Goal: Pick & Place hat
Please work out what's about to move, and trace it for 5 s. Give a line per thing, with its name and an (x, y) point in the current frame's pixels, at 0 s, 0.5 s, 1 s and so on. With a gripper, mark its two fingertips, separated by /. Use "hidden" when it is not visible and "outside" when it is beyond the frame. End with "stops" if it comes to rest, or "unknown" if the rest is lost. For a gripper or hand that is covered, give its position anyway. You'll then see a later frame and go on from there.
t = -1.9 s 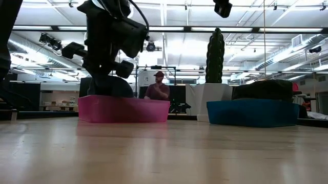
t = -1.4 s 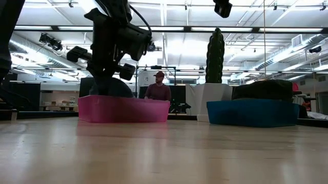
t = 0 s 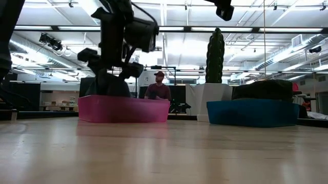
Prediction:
robot's left gripper: (102, 82)/(118, 87) (106, 74)/(122, 80) (104, 76)/(118, 83) (100, 71)/(117, 76) (116, 49)/(131, 54) (154, 62)/(168, 59) (183, 65)/(183, 64) (143, 19)/(143, 19) outside outside outside
robot's right gripper: outside outside outside outside outside outside/(210, 10) outside/(210, 13) outside/(211, 15) stops

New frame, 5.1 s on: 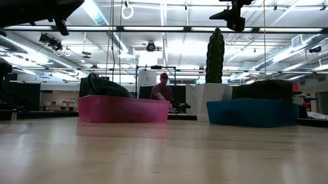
robot's left gripper: outside (87, 9)/(87, 9) (94, 43)/(94, 43) (91, 49)/(91, 49) (92, 46)/(92, 46) stops
robot's right gripper: outside/(211, 18) outside/(211, 19) outside/(213, 21) outside/(213, 21) (226, 4)/(226, 6) outside outside outside outside outside (266, 11)/(266, 11)

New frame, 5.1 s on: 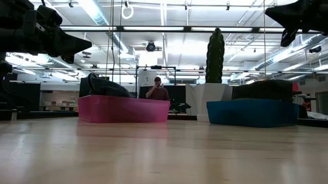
robot's right gripper: (266, 11)/(266, 11) (264, 19)/(264, 19) (262, 25)/(262, 25) (260, 35)/(259, 36) (262, 40)/(262, 40) (265, 43)/(265, 43) stops

